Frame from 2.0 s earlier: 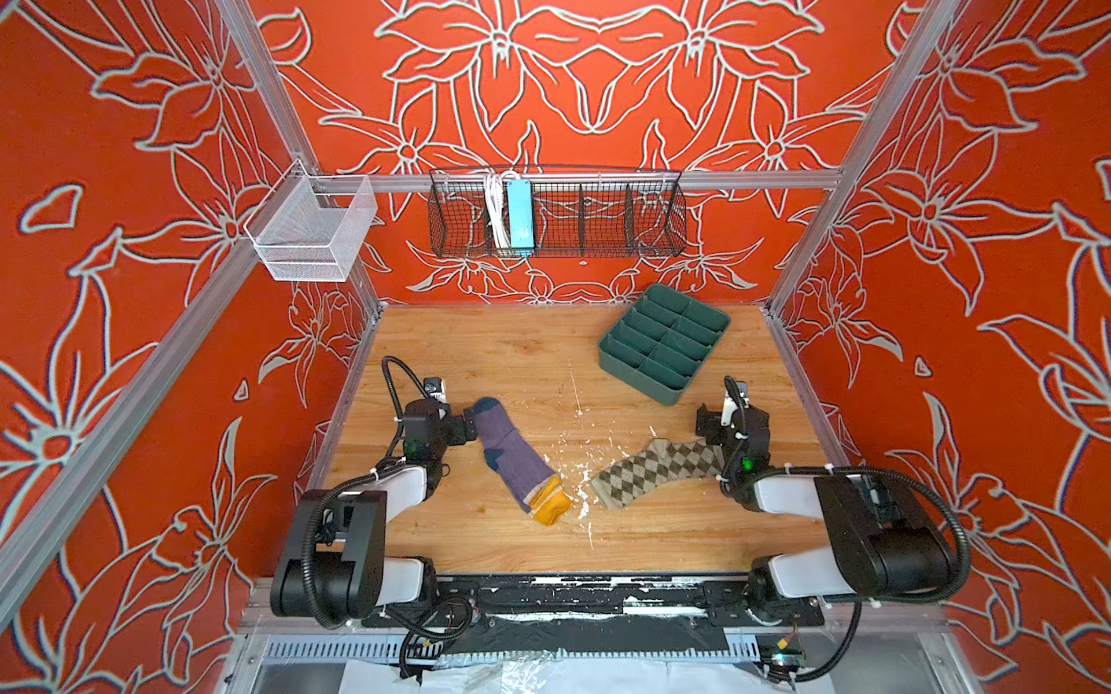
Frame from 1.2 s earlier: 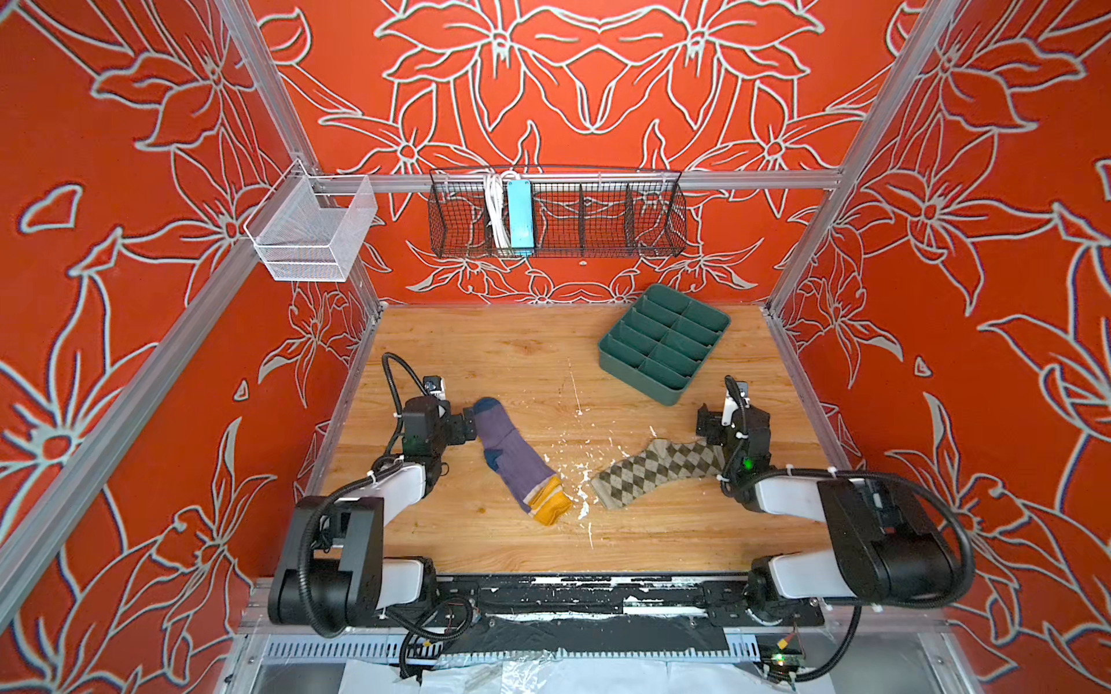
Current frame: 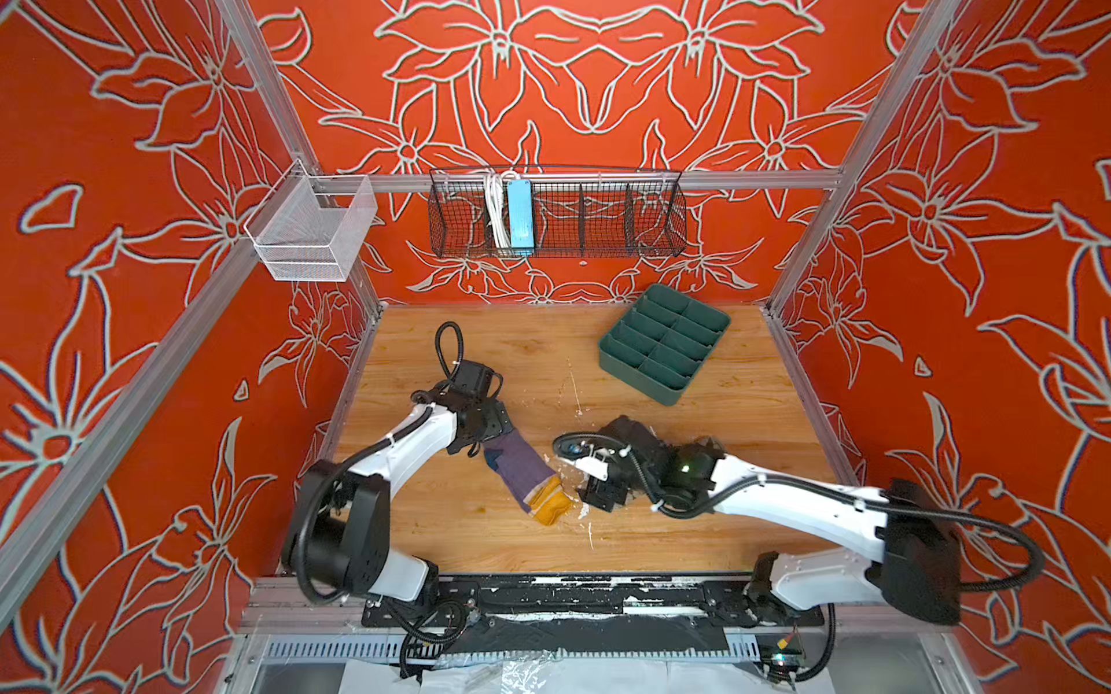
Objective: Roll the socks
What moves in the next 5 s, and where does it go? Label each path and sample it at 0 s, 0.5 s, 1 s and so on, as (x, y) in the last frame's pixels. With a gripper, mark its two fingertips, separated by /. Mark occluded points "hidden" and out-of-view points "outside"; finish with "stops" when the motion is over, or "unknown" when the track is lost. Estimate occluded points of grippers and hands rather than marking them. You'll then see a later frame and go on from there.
purple socks with orange cuffs: (517, 460) (521, 460) (541, 445) (545, 441) (545, 441) (545, 441) (547, 451) stops
robot's left gripper: (464, 439)/(502, 424) (478, 432)/(507, 420) (533, 402)/(563, 394) (497, 362)/(538, 367) (479, 428)/(512, 466) (491, 451)/(509, 496) (494, 462)/(507, 509) (514, 486)/(515, 534) (549, 508)/(540, 551) (547, 490)/(546, 524) (548, 490)/(548, 527)
robot's right gripper: (577, 488)/(589, 444) (572, 488)/(583, 441) (595, 468)/(618, 422) (590, 501)/(601, 452) (555, 476)/(568, 436) (545, 509)/(551, 475) (549, 520)/(552, 496) (558, 508)/(559, 497) (577, 519)/(580, 490) (590, 499)/(604, 462) (592, 493)/(608, 454)

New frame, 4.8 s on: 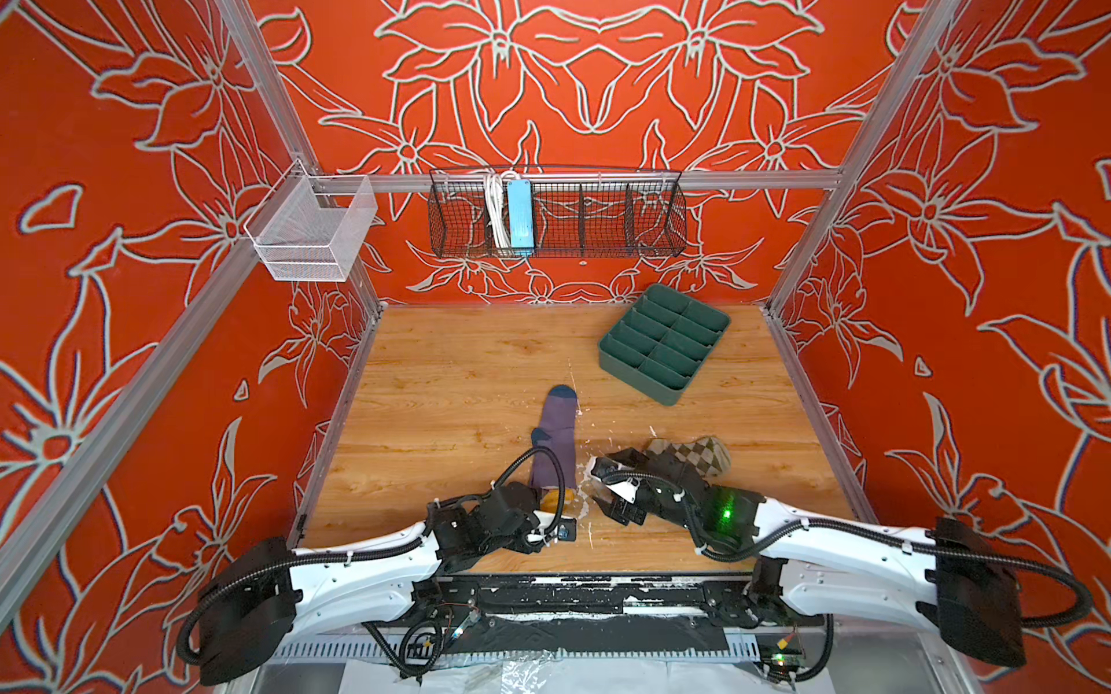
robot's left gripper: (547, 492)/(546, 527) (551, 481)/(553, 518) (548, 479)/(551, 499) (539, 439)/(550, 469) (498, 458)/(509, 491) (501, 471)/(506, 506) (501, 467)/(507, 502) (501, 467)/(507, 502) (503, 469)/(507, 504) (523, 498)/(518, 533) (547, 517)/(543, 539)
robot's right gripper: (592, 494)/(607, 456) (593, 491)/(609, 453) (594, 491)/(611, 452) (587, 509)/(598, 470) (554, 500)/(560, 473) (554, 511)/(559, 481) (557, 525)/(564, 479) (554, 512)/(559, 486) (556, 509)/(556, 507) stops

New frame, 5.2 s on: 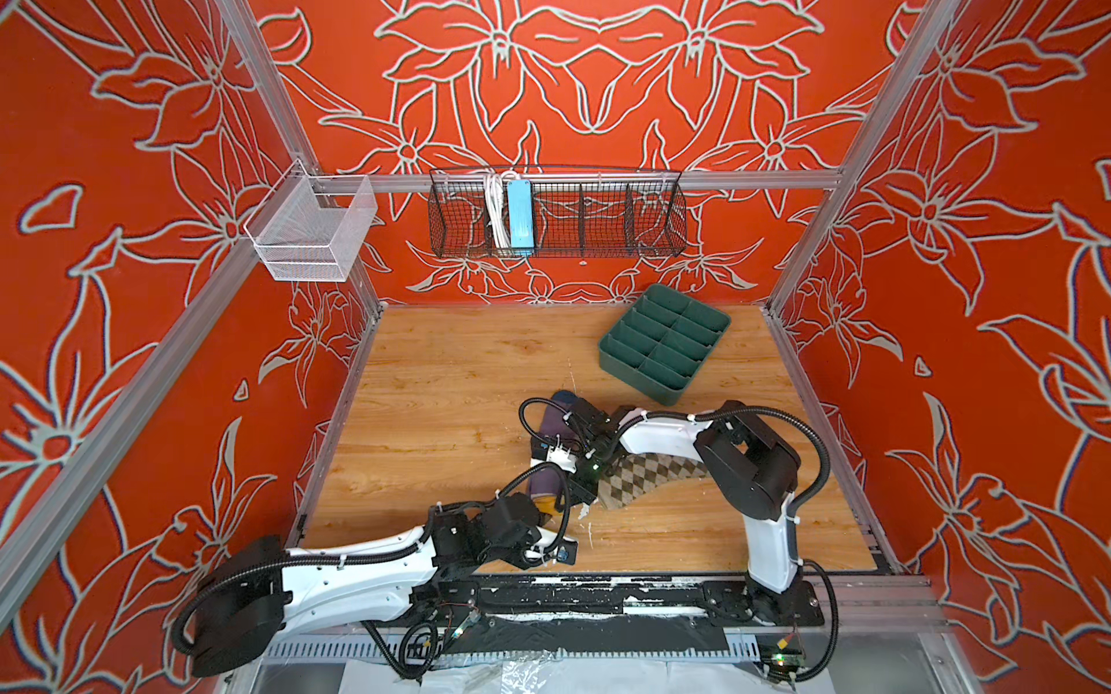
robot's left gripper: (550, 516)/(547, 535) (546, 501)/(545, 519) (553, 502)/(553, 504) (552, 495)/(552, 497) (555, 491)/(555, 493) (554, 487)/(555, 488) (554, 487)/(555, 488) (550, 483)/(552, 487) (529, 433)/(537, 452) (524, 454)/(527, 482) (543, 505)/(537, 528)
robot's right gripper: (558, 508)/(558, 506) (559, 509)/(559, 507) (562, 508)/(563, 506) (576, 489)/(580, 477) (609, 443)/(618, 428) (586, 489)/(589, 464) (564, 502)/(563, 478) (560, 489)/(560, 486) (567, 497)/(567, 494) (565, 507)/(565, 505) (565, 507)/(565, 505)

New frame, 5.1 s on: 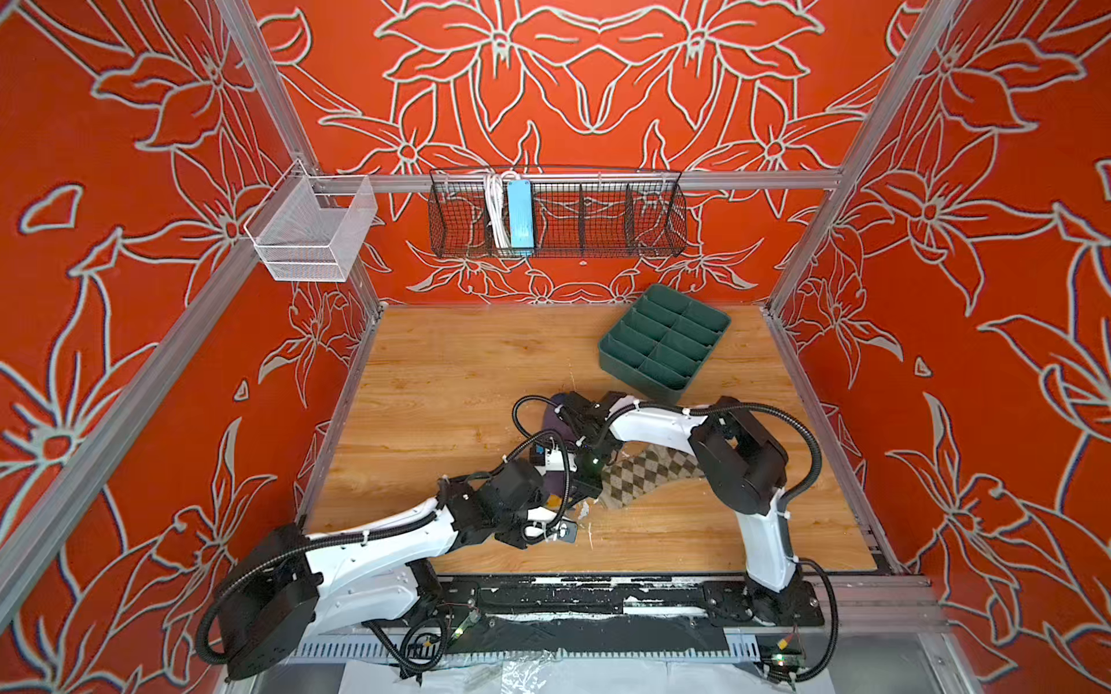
robot's left gripper: (545, 504)/(539, 527) (547, 498)/(547, 507) (546, 497)/(546, 500) (557, 501)/(557, 504) (557, 500)/(558, 503) (557, 500)/(558, 503) (550, 483)/(552, 494) (505, 415)/(517, 434) (517, 458)/(521, 484) (539, 504)/(535, 527) (546, 490)/(545, 511)
robot's right gripper: (565, 507)/(565, 505) (565, 507)/(565, 505) (592, 483)/(593, 476) (635, 435)/(643, 419) (595, 514)/(591, 493) (575, 506)/(571, 491) (567, 497)/(566, 493) stops

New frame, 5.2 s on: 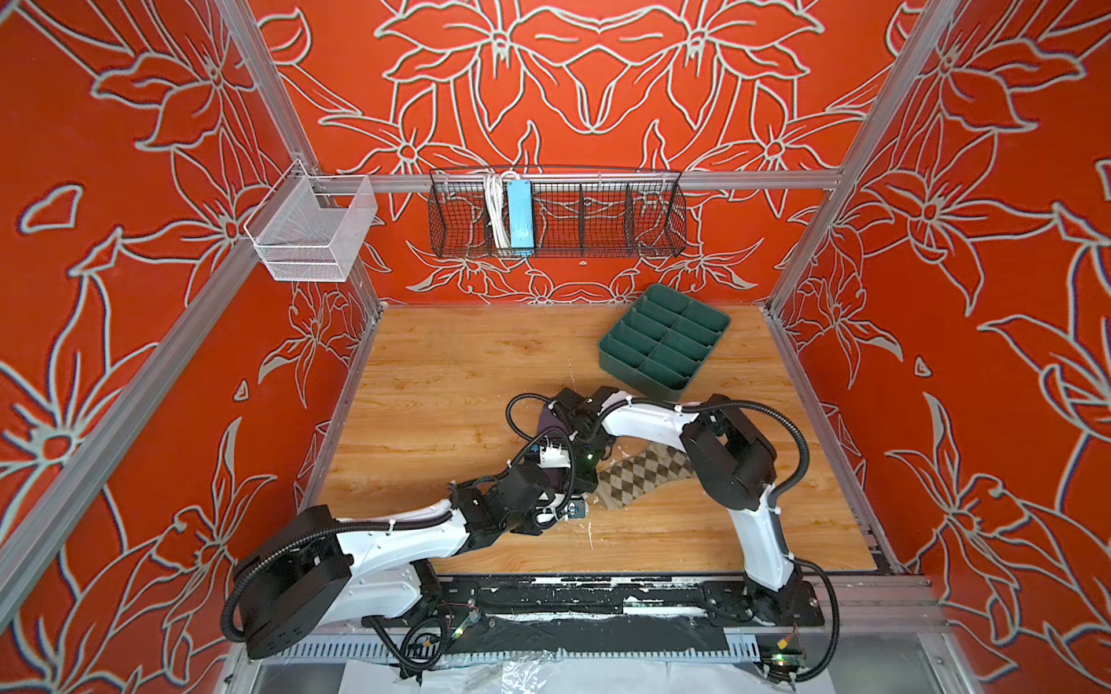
robot's left gripper: (548, 484)/(548, 506) (550, 487)/(550, 501) (552, 493)/(552, 496) (550, 492)/(551, 495) (555, 491)/(556, 493) (555, 491)/(556, 493) (555, 491)/(556, 493) (543, 471)/(548, 486) (494, 426)/(510, 452) (535, 493)/(533, 523) (548, 483)/(548, 504)
robot's right gripper: (562, 504)/(562, 501) (562, 505)/(562, 503) (580, 498)/(581, 489) (629, 421)/(663, 392) (607, 502)/(612, 466) (573, 499)/(570, 477) (565, 497)/(563, 481) stops

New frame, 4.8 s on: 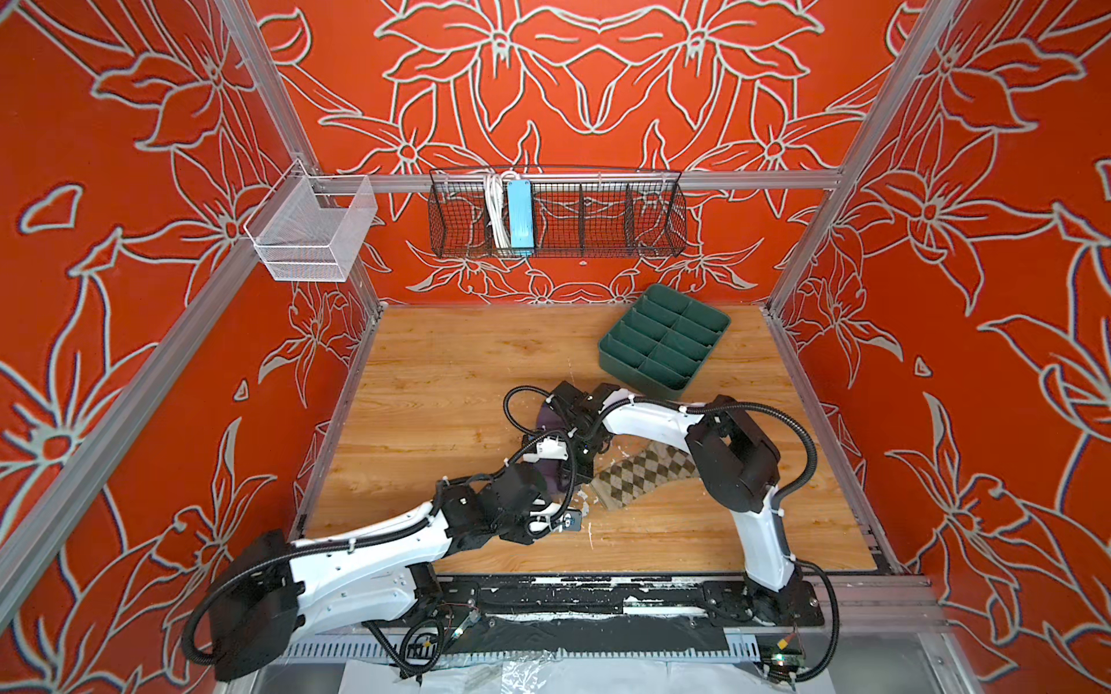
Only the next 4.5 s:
robot's left gripper: (545, 494)/(542, 518) (547, 478)/(547, 491) (544, 482)/(544, 485) (543, 486)/(543, 487) (546, 490)/(546, 491) (546, 491)/(547, 492) (514, 429)/(527, 452) (519, 464)/(523, 496) (545, 500)/(544, 523) (551, 497)/(552, 505)
robot's right gripper: (560, 491)/(561, 485) (562, 493)/(563, 486) (594, 488)/(598, 474) (629, 483)/(635, 453) (577, 513)/(573, 485) (559, 495)/(557, 484) (570, 503)/(569, 498) stops

